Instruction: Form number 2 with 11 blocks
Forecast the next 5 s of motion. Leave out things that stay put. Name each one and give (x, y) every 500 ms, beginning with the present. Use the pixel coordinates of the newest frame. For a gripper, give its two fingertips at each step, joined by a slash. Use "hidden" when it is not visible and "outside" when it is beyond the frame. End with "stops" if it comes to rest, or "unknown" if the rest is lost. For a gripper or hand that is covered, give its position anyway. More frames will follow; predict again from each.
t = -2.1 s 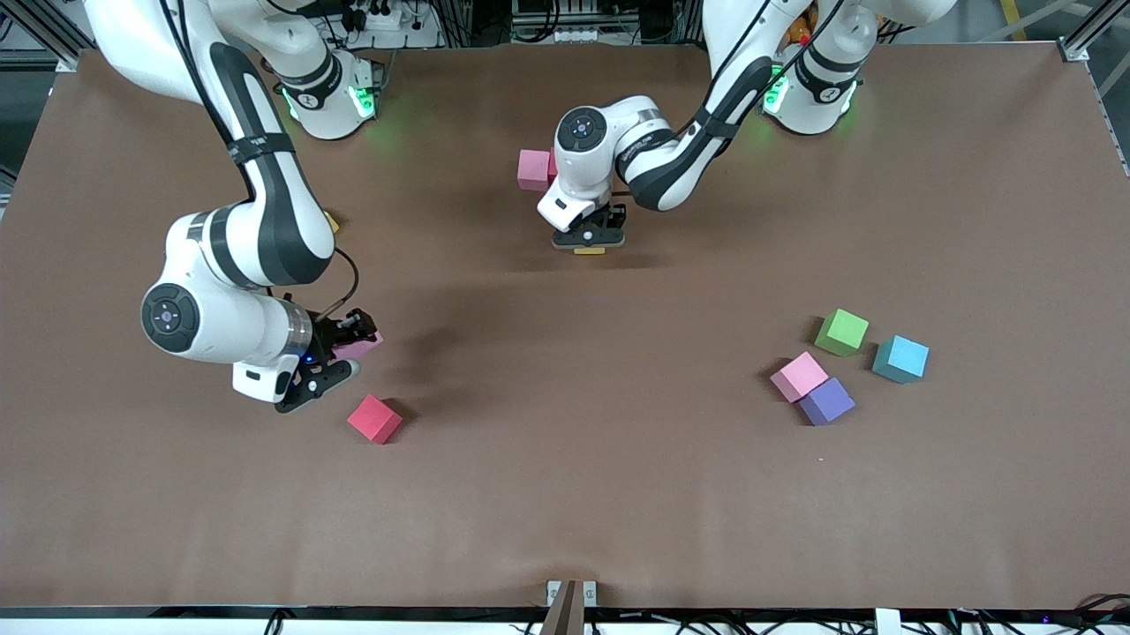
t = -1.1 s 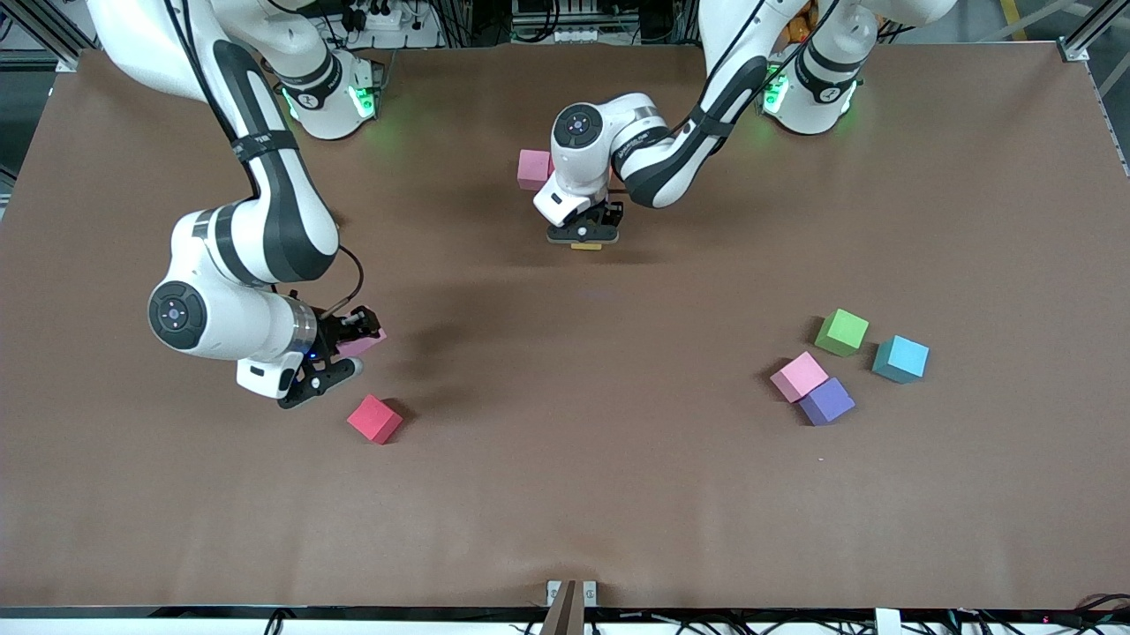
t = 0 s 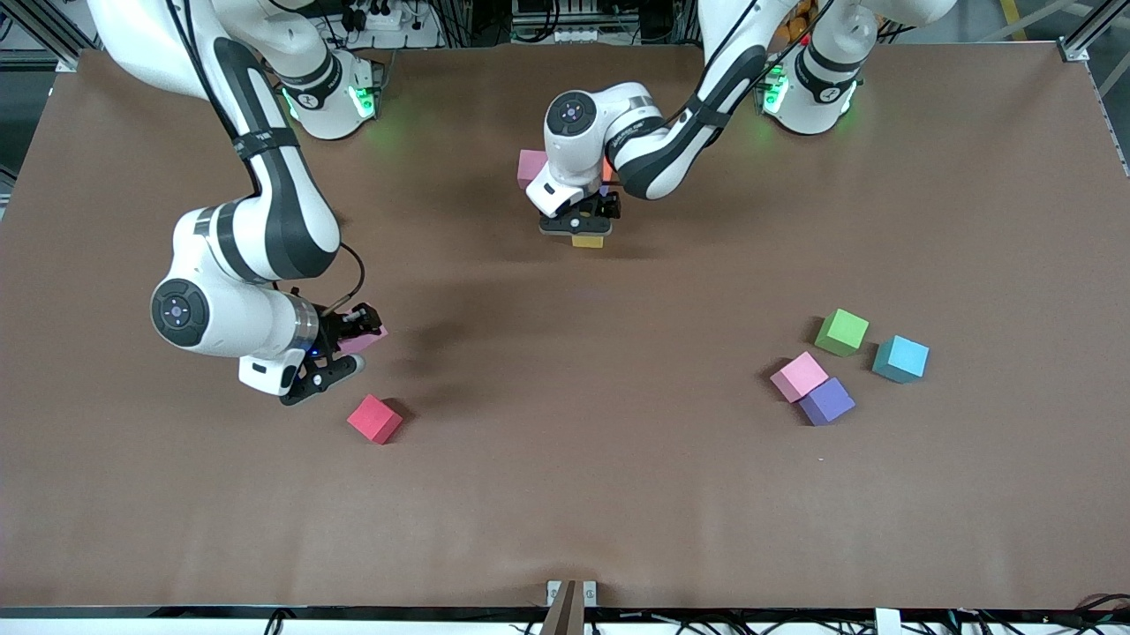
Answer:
pink block: (360, 332) (375, 327) (444, 311) hidden (526, 265) (546, 241) (555, 229) stops
robot's left gripper: (558, 221)/(602, 222) (575, 231)/(621, 229) (646, 278)/(698, 273) (737, 322)/(792, 324) (790, 333)/(843, 345) (810, 333)/(858, 351) (826, 327)/(871, 351) (826, 323)/(870, 346) (827, 321)/(870, 344) (837, 325)/(864, 339) (837, 336)/(866, 349)
robot's right gripper: (351, 344)/(377, 330) (361, 341)/(387, 326) (433, 327)/(456, 306) (475, 317)/(488, 291) (531, 274)/(538, 248) (549, 253)/(554, 228) (558, 240)/(563, 216) stops

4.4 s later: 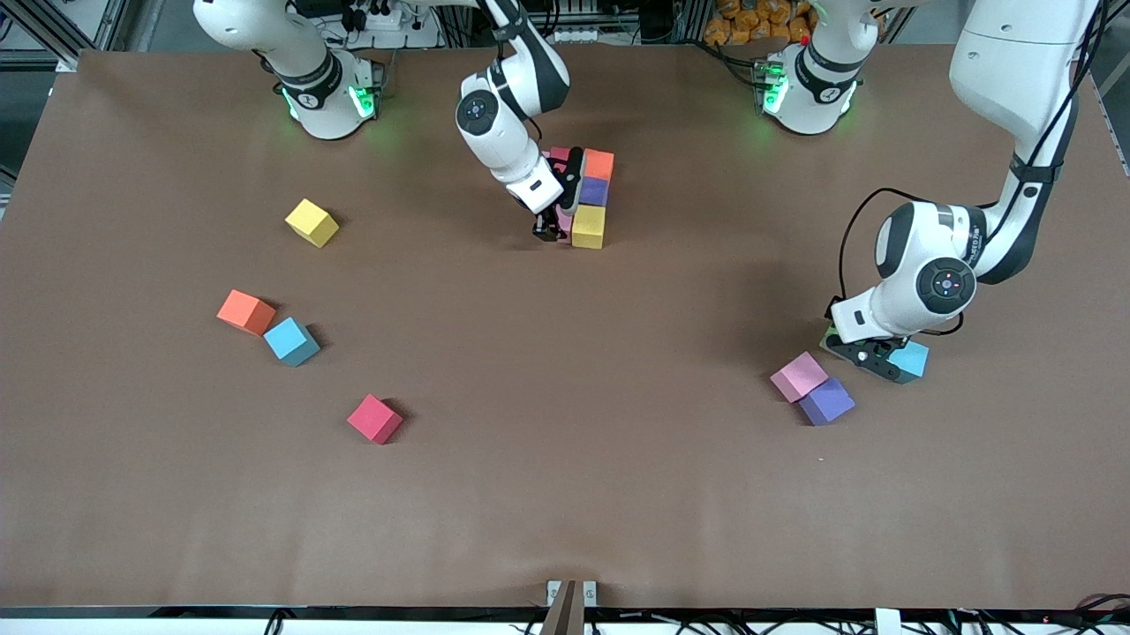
green block: (844, 333) (831, 338) (817, 342) (782, 341) (762, 335) (747, 330) (729, 323) (706, 313) (678, 298) (640, 274) (588, 246)
robot's left gripper: (836, 325)/(865, 340) (837, 333)/(865, 347) (809, 336)/(840, 343) (769, 333)/(800, 329) (748, 328)/(777, 322) (735, 325)/(764, 316) (711, 316)/(740, 305) (686, 306)/(713, 293) (663, 295)/(688, 279) (626, 273)/(648, 253) (571, 244)/(589, 219)
robot's right gripper: (563, 236)/(567, 213) (563, 236)/(568, 213) (564, 237)/(568, 214) (564, 238)/(568, 215) (558, 248)/(566, 211) (560, 250)/(568, 213) (564, 246)/(573, 208) (559, 237)/(568, 197) (530, 246)/(544, 203) (463, 283)/(481, 238) (353, 330)/(383, 286)

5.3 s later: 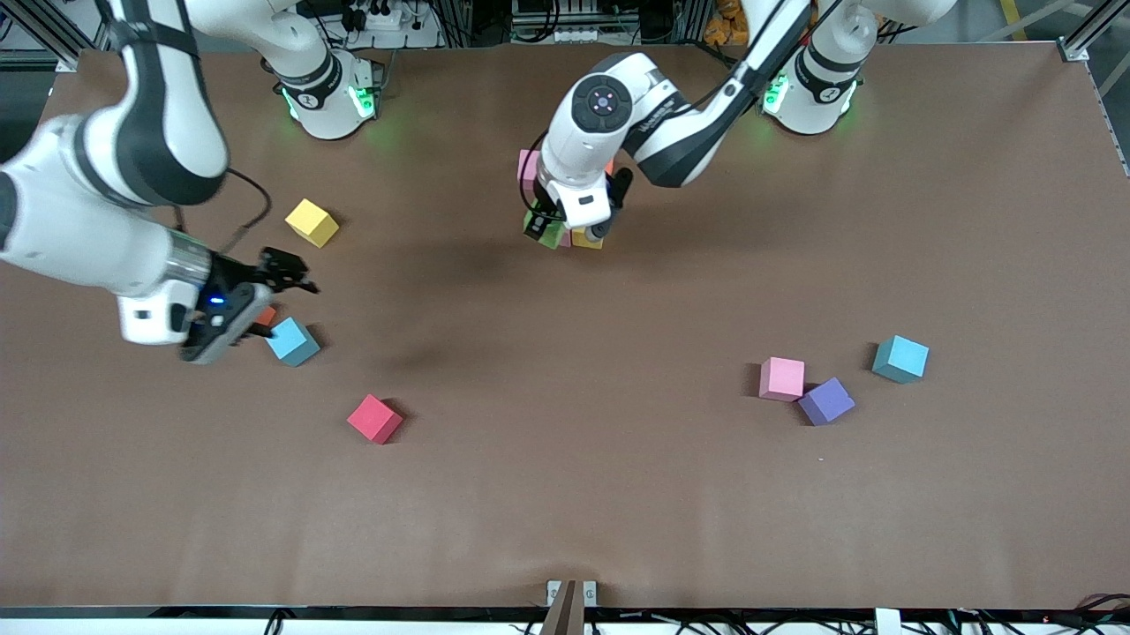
green block: (547, 228) (517, 221) (507, 213) (512, 212) (515, 212) (521, 216) stops
robot's left gripper: (534, 232)/(547, 206) (505, 229)/(512, 203) (498, 220)/(503, 195) (504, 221)/(508, 197) (507, 222)/(511, 197) (513, 224)/(517, 200) (516, 229)/(520, 205) (516, 229)/(520, 206) (518, 229)/(522, 206) (521, 231)/(525, 208) (521, 240)/(527, 201)
robot's right gripper: (276, 331)/(316, 291) (181, 294)/(239, 263) (146, 269)/(209, 256) (147, 266)/(210, 259) (154, 269)/(219, 262) stops

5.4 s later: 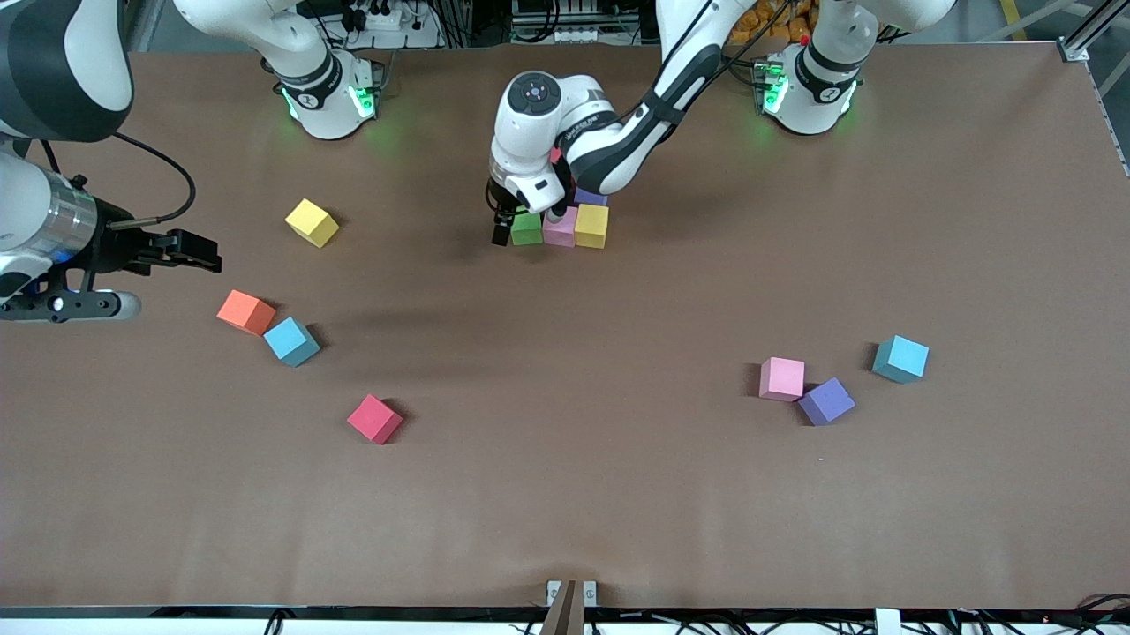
robot's left gripper: (497, 242)/(503, 202) (485, 245)/(494, 206) (544, 280)/(565, 239) (623, 309)/(658, 271) (718, 336)/(768, 312) (771, 347)/(826, 345) (771, 365)/(825, 368) (770, 370)/(821, 372) (765, 372)/(814, 374) (760, 374)/(809, 376) (757, 379)/(806, 381)
robot's right gripper: (153, 269)/(218, 266) (154, 269)/(219, 266) (153, 270)/(218, 267) (169, 293)/(233, 291) (212, 314)/(273, 309) (246, 335)/(306, 328) (285, 342)/(342, 333) (309, 366)/(363, 350) (338, 401)/(384, 372) (351, 425)/(391, 392) (351, 436)/(389, 402)

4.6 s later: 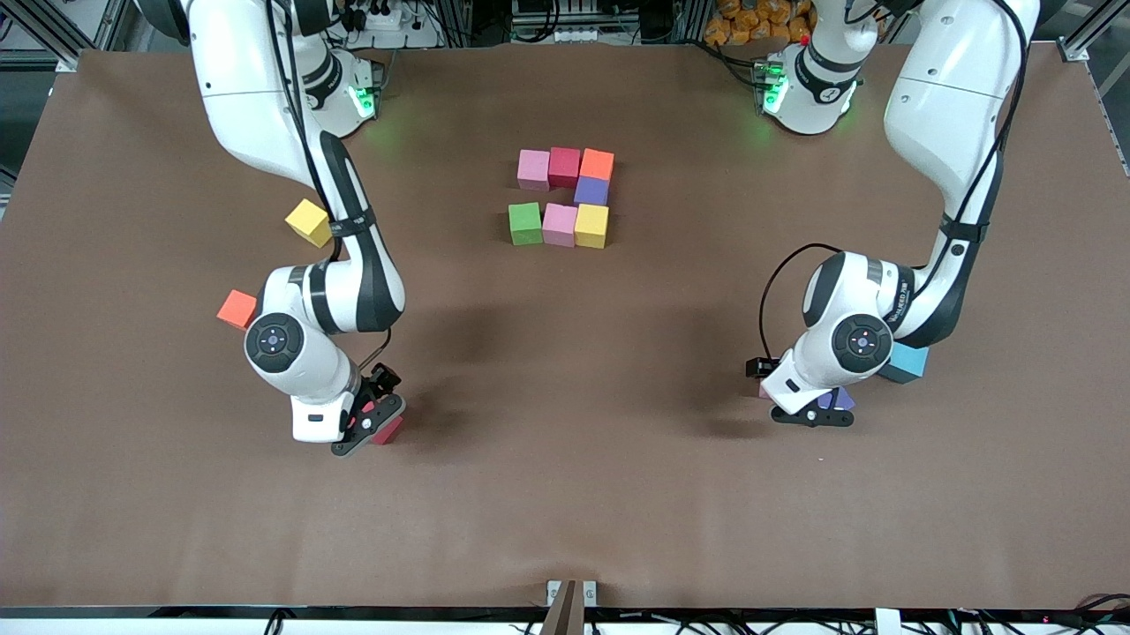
pink block: (780, 379) (781, 379) (776, 379) (744, 376) hidden hidden hidden (536, 285) (521, 270) stops
red block: (374, 418) (374, 418) (379, 416) (397, 408) (412, 396) (398, 376) (365, 353) (332, 336) (325, 323) stops
robot's left gripper: (759, 375)/(808, 378) (758, 379)/(805, 382) (772, 384)/(803, 385) (750, 384)/(780, 386) (683, 365)/(712, 365) (617, 333)/(645, 330) (558, 300)/(585, 298) (518, 285)/(544, 283) (505, 270)/(531, 268) (516, 266)/(541, 264) (516, 264)/(541, 262)
robot's right gripper: (350, 430)/(389, 397) (352, 437)/(391, 403) (360, 434)/(388, 410) (377, 427)/(400, 408) (400, 404)/(427, 390) (391, 382)/(420, 372) (350, 358)/(381, 348) (318, 342)/(349, 334) (309, 327)/(341, 320) stops

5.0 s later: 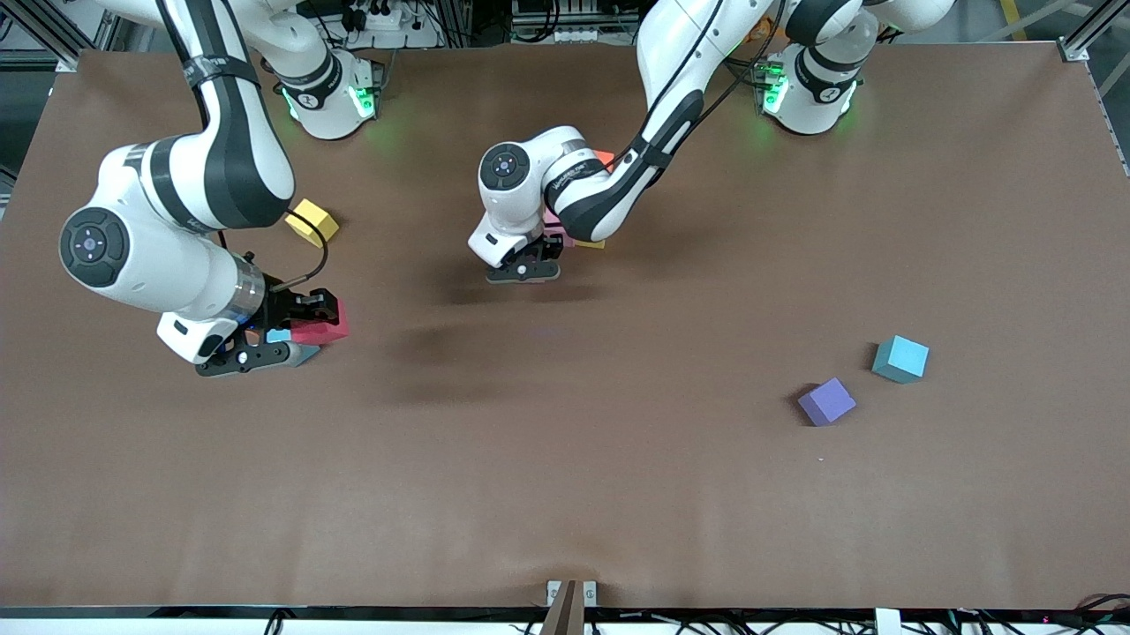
red block: (318, 319) (318, 319) (318, 319) (318, 317) (319, 315) (320, 312) (320, 312) (320, 313) (321, 314) (367, 317) (462, 307)
robot's left gripper: (516, 264)/(541, 262) (514, 261)/(539, 259) (511, 257)/(536, 255) (511, 256)/(536, 255) (510, 254)/(535, 253) (509, 253)/(537, 252) (504, 251)/(546, 249) (492, 249)/(536, 247) (503, 238)/(550, 235) (594, 285)/(646, 276) (731, 336)/(787, 329)
robot's right gripper: (303, 325)/(335, 319) (302, 326)/(334, 319) (303, 323)/(335, 317) (303, 322)/(335, 315) (304, 319)/(336, 312) (304, 318)/(336, 311) (304, 317)/(335, 311) (303, 317)/(335, 311) (306, 318)/(338, 314) (353, 320)/(385, 318) (445, 307)/(476, 308)

